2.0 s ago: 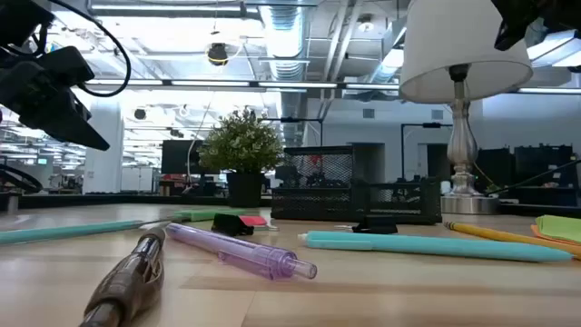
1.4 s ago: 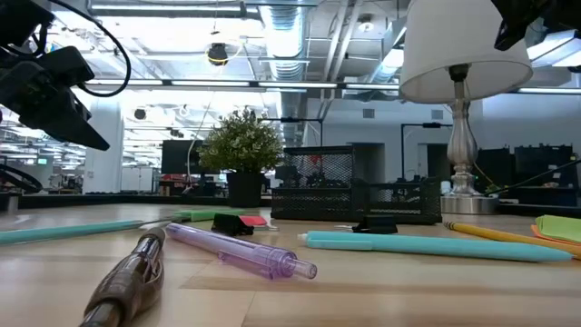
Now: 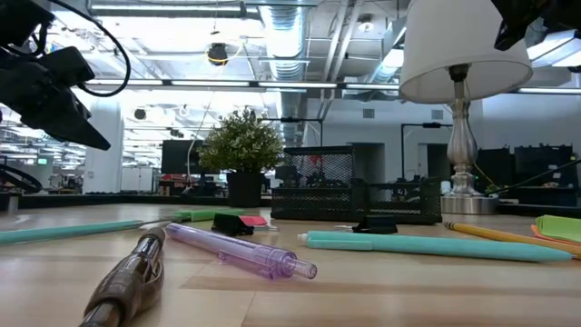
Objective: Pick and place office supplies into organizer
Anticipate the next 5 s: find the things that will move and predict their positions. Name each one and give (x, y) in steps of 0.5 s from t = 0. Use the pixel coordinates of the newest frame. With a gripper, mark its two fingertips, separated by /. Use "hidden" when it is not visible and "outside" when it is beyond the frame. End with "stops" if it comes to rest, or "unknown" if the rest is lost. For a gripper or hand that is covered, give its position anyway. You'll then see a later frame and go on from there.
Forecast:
robot's left gripper: (111, 146)/(109, 143) (135, 96)/(140, 89) (140, 92)/(144, 82) (139, 93)/(143, 84) (136, 106)/(141, 97) stops
robot's right gripper: outside outside outside outside outside outside outside outside (486, 59)/(472, 81) outside/(568, 225) (570, 192)/(538, 196)

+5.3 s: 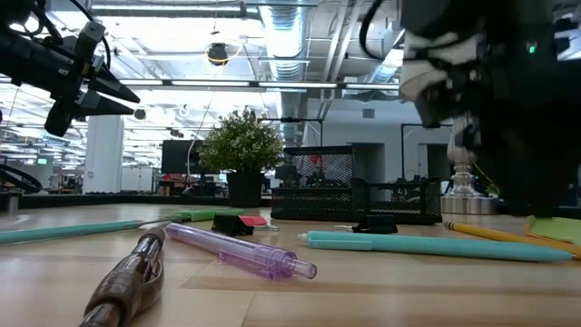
green sticky note pad: (559, 231) (562, 230) (478, 122) (402, 127) (402, 167) (398, 201) (396, 208) stops
yellow pencil: (517, 238) (517, 238) (437, 231) (403, 229) stops
teal pen: (436, 246) (436, 246) (401, 244) (392, 243) stops
robot's left gripper: (135, 111)/(140, 101) (135, 113)/(140, 103) (135, 113)/(140, 103) (135, 113)/(140, 103) (135, 113)/(139, 103) (135, 113)/(139, 103) (141, 108)/(144, 95) (170, 119)/(176, 111) (193, 196)/(200, 193) (197, 209)/(205, 208) (191, 223)/(198, 223)
robot's right gripper: (546, 225)/(520, 221) outside/(561, 259) (481, 135)/(480, 135) (378, 113)/(378, 113) (386, 168)/(386, 168) (380, 176)/(378, 175) (338, 96)/(343, 103) outside outside outside outside

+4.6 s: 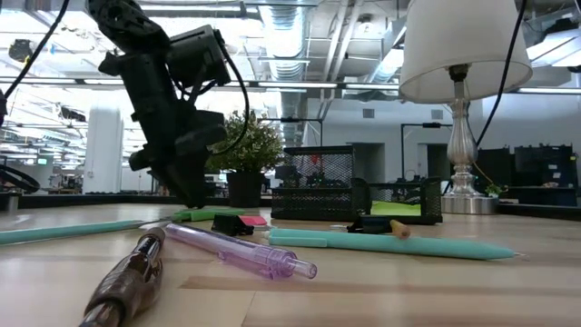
green-handled scissors: (194, 216) (192, 214) (225, 164) (280, 82) (302, 82) (314, 109) (323, 134) (324, 145) (341, 147) (348, 147) (348, 147)
robot's left gripper: (197, 208)/(205, 208) (192, 222)/(198, 223) (242, 132)/(242, 132) (278, 36)/(278, 36) (306, 58)/(306, 58) (312, 88)/(312, 88) (319, 97)/(323, 100) (322, 101)/(326, 106) (321, 53)/(326, 57) (284, 42)/(289, 29) (315, 57)/(321, 30)

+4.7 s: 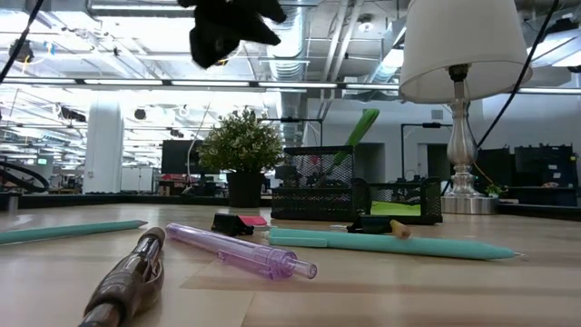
yellow pencil: (399, 229) (399, 229) (399, 229) (399, 229) (399, 229) (402, 229) (405, 229) (384, 199) (349, 123) (320, 65) (310, 76)
teal pen: (392, 243) (392, 243) (392, 243) (392, 243) (392, 243) (392, 243) (389, 243) (377, 243) stops
robot's left gripper: (281, 39)/(284, 19) (356, 79)/(366, 52) (373, 203)/(396, 188) (398, 178)/(424, 162) (376, 190)/(402, 176) (384, 225)/(414, 211) (381, 254)/(411, 243) (382, 248)/(386, 247) (290, 51)/(291, 51) (289, 71)/(289, 71) (286, 69)/(286, 69)

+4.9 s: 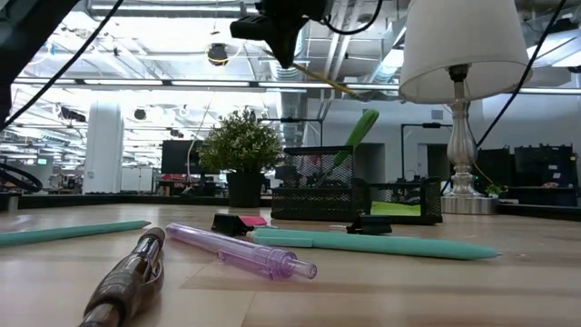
yellow pencil: (314, 74) (296, 81) (278, 87) (278, 93) (300, 99) (304, 115) (308, 130) (306, 136) (297, 157) stops
robot's left gripper: (287, 68)/(286, 69) (274, 41)/(274, 41) (266, 39)/(265, 39) (267, 75)/(267, 75) (275, 89)/(275, 89) (280, 109)/(276, 110) (299, 114)/(295, 116) (304, 120)/(299, 123) (311, 105)/(300, 114) (268, 49)/(273, 45) outside

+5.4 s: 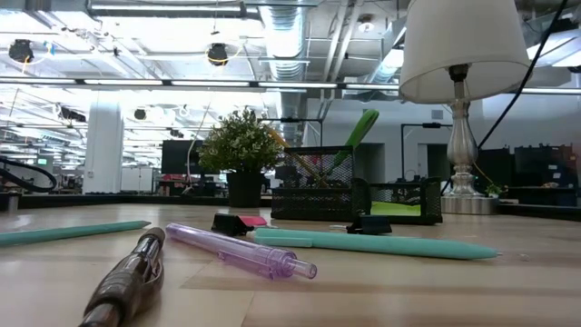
teal pen: (69, 232) (69, 232) (69, 232) (69, 232) (73, 234) (81, 244) stops
translucent purple pen: (241, 253) (241, 253) (241, 253) (241, 253) (241, 253) (250, 255) (257, 257) stops

